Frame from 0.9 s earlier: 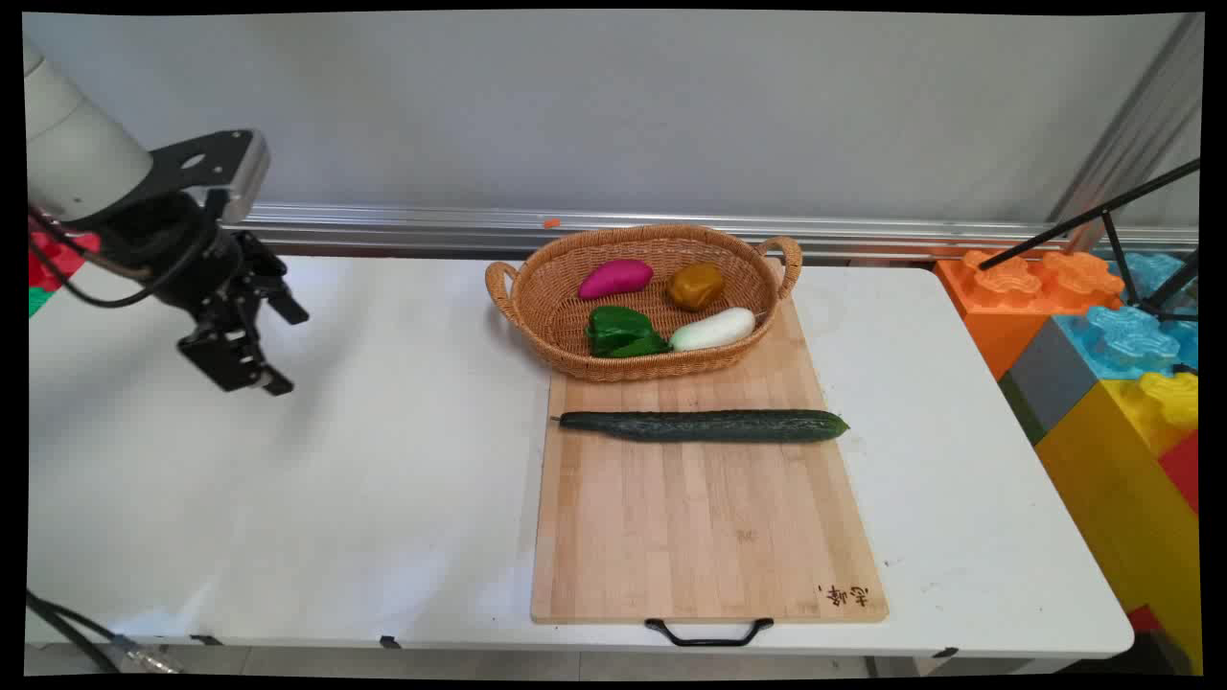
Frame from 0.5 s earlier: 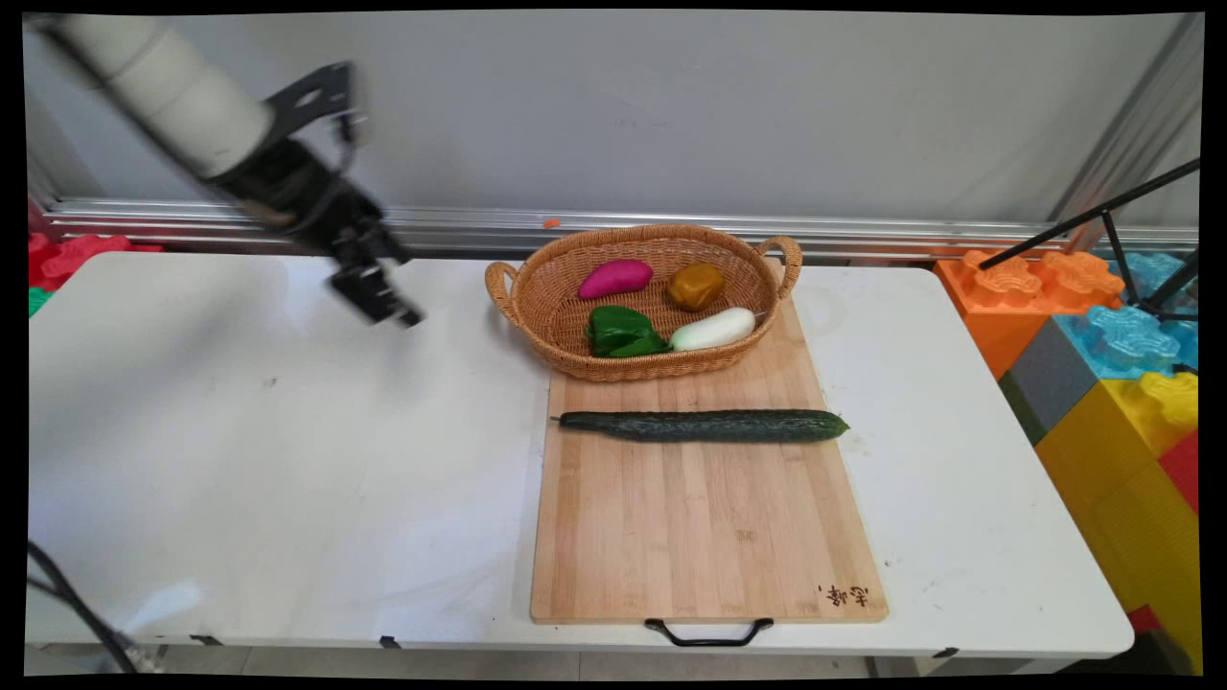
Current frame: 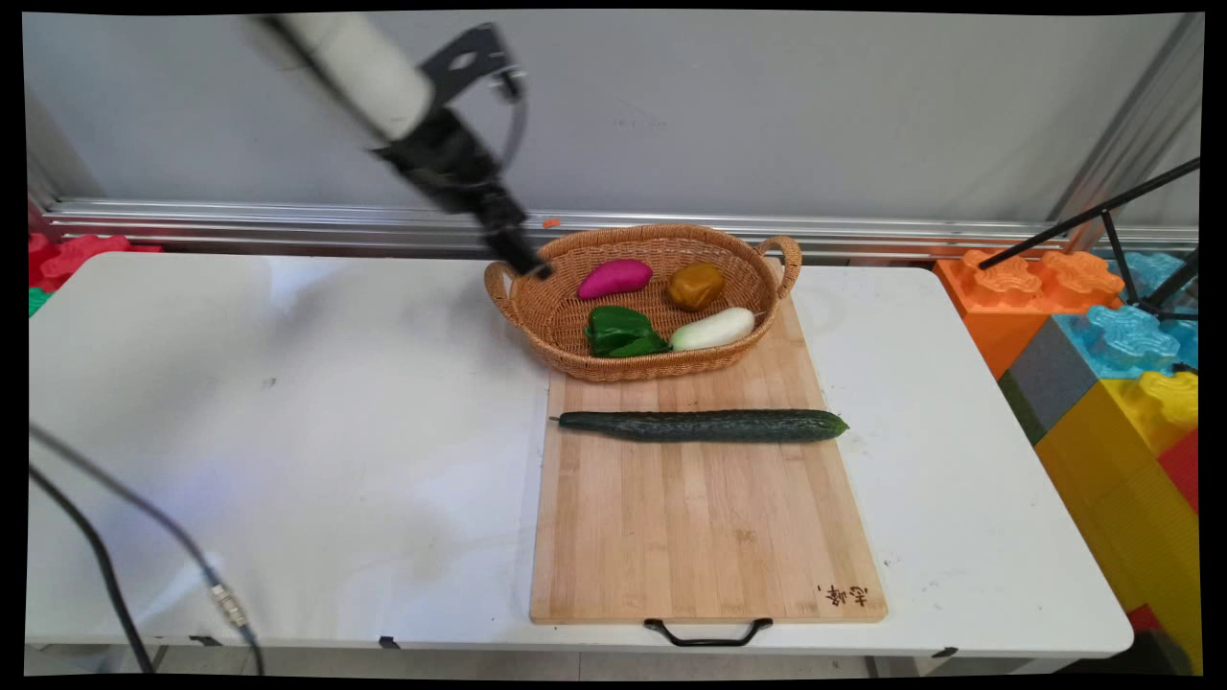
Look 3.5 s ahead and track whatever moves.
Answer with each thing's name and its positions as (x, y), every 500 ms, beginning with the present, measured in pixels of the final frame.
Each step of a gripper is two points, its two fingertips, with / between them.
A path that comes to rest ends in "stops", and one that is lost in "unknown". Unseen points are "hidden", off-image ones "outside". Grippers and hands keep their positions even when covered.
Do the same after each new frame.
yellow-brown potato: (696, 286) (696, 286) (695, 287) (694, 288) (697, 285) (703, 255) (725, 288) (737, 375)
black robot gripper: (544, 274)/(523, 222) (649, 249)/(631, 215) (686, 270)/(667, 241) (717, 294)/(696, 269) (714, 293)/(695, 270) (722, 265)/(701, 242) (744, 305)/(724, 273) (756, 397)/(737, 357)

